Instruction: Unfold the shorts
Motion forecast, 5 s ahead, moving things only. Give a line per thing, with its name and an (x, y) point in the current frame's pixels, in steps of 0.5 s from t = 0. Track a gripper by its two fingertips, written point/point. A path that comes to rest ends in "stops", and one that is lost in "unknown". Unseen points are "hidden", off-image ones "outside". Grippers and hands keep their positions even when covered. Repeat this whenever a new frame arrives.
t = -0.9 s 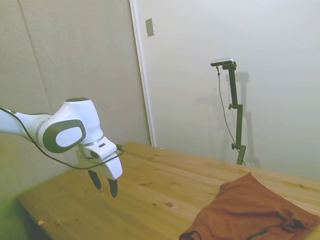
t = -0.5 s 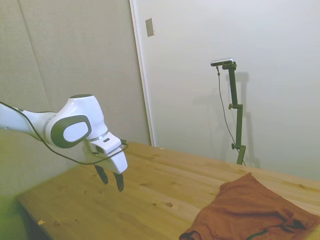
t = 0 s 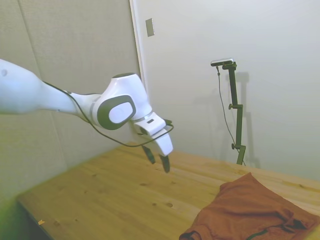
rust-brown shorts: (250, 212) (250, 212) (250, 212) (250, 212) (250, 212) (250, 212) (251, 212) (248, 209) (241, 203) (239, 206) (238, 206)
gripper: (169, 170)/(156, 162) (237, 183)/(221, 169) (289, 212)/(270, 193) (300, 224)/(282, 202) (293, 222)/(278, 202) (289, 222)/(280, 210) (283, 215)/(282, 214) (260, 175)/(260, 175) (195, 146)/(195, 146) (172, 152)/(172, 152) (169, 152)/(167, 152)

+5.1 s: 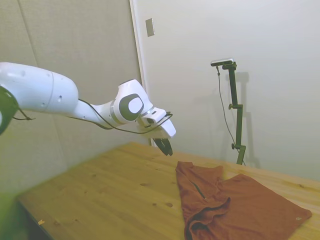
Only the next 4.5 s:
rust-brown shorts: (238, 206) (238, 206) (238, 206) (238, 206) (238, 206) (238, 206) (238, 206) (235, 206) (223, 206) (200, 206)
gripper: (172, 153)/(170, 153) (211, 165)/(198, 165) (234, 194)/(211, 190) (244, 206)/(220, 199) (240, 202)/(217, 196) (232, 201)/(220, 197) (226, 200)/(223, 200) (208, 185)/(208, 185) (155, 179)/(155, 179) (124, 193)/(124, 193)

